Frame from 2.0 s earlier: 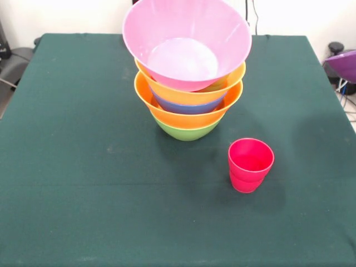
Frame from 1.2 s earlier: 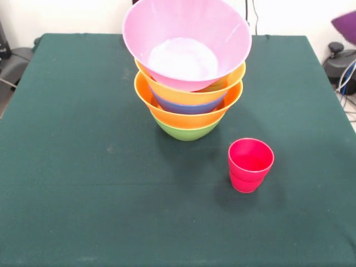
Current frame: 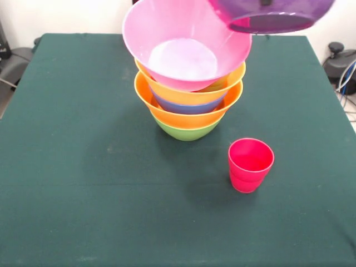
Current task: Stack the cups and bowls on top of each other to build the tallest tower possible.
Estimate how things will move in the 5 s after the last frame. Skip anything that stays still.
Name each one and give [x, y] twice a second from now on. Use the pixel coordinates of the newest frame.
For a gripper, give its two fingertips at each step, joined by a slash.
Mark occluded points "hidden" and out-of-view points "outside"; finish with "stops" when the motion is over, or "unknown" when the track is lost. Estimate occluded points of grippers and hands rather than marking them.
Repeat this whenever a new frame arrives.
purple bowl: [270, 6] [245, 15] [260, 11] [251, 11] [232, 13] [219, 14] [220, 15] [217, 23] [211, 32] [205, 39] [204, 37]
large pink bowl: [187, 41] [187, 41] [187, 41] [187, 41] [187, 41] [187, 41] [187, 41] [187, 41] [190, 41] [193, 42] [194, 42]
gripper: outside [241, 15]/[241, 15] [259, 11]/[259, 11] [254, 13]/[254, 13] [226, 22]/[226, 22] [209, 23]/[209, 23] [216, 24]/[216, 24] [215, 33]/[215, 33] [208, 48]/[208, 48] [207, 50]/[207, 50] [204, 49]/[204, 49]

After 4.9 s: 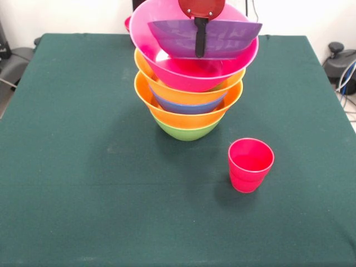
purple bowl: [204, 38] [203, 36] [207, 34] [200, 56] [199, 57] stops
gripper: [204, 49]/[204, 49] [203, 46]/[203, 46] [206, 45]/[206, 45] [213, 36]/[210, 52] [212, 35]/[211, 50] [211, 34]/[211, 49] [213, 33]/[212, 49] [213, 32]/[213, 48] [214, 31]/[213, 47] [225, 28]/[224, 43] [265, 27]/[268, 42]

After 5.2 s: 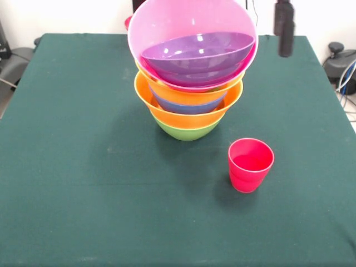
gripper: [288, 32]/[293, 47] [325, 42]/[328, 59] [319, 62]/[309, 78] [288, 92]/[269, 104] [262, 107]/[238, 112] [251, 116]/[226, 121] [257, 123]/[233, 128] [270, 128]/[247, 134] [280, 128]/[257, 134] [287, 119]/[262, 126] [312, 119]/[286, 126]

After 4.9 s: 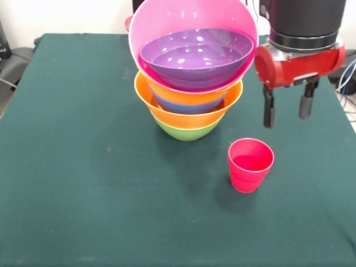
gripper: [305, 117]/[279, 124] [317, 120]/[292, 128] [301, 122]/[276, 129] [288, 147]/[262, 154] [279, 163]/[255, 169] [279, 158]/[256, 164] [278, 154]/[255, 160] [278, 154]/[255, 160] [281, 150]/[257, 157] [286, 144]/[262, 150] [290, 140]/[266, 147]

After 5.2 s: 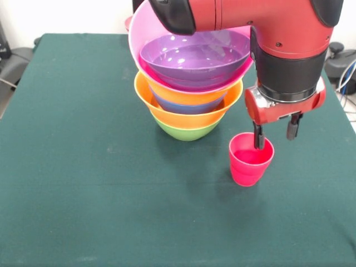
purple bowl: [196, 59] [196, 59] [196, 59] [196, 59] [196, 59] [193, 59] [188, 59] [186, 59] stops
red cup: [251, 159] [251, 159] [251, 159] [251, 159] [251, 159] [251, 159] [250, 157] [249, 154] [247, 150] [245, 146] [246, 146]
large pink bowl: [194, 41] [194, 41] [194, 41] [194, 41] [194, 41] [190, 41] [185, 41] stops
gripper: [291, 139]/[267, 146] [292, 136]/[268, 144] [293, 140]/[270, 147] [295, 147]/[272, 154] [295, 148]/[273, 155] [288, 149]/[267, 155] [275, 149]/[254, 155] [272, 147]/[253, 153] [274, 144]/[254, 150] [265, 146]/[265, 146] [265, 146]/[265, 146]

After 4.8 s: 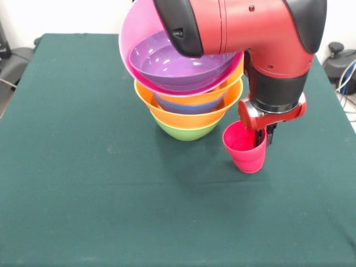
red cup: [245, 146] [247, 144] [254, 142] [272, 137] [279, 108] [265, 70] [243, 43] [222, 27] [199, 21] [177, 18] [166, 20]
gripper: [266, 146]/[266, 146] [266, 146]/[266, 146] [270, 142]/[270, 142] [295, 138]/[295, 138] [310, 117]/[310, 117] [302, 77]/[302, 77] [277, 42]/[277, 42] [257, 29]/[257, 29] [233, 18]/[233, 18] [210, 17]/[210, 17] [200, 21]/[200, 21]

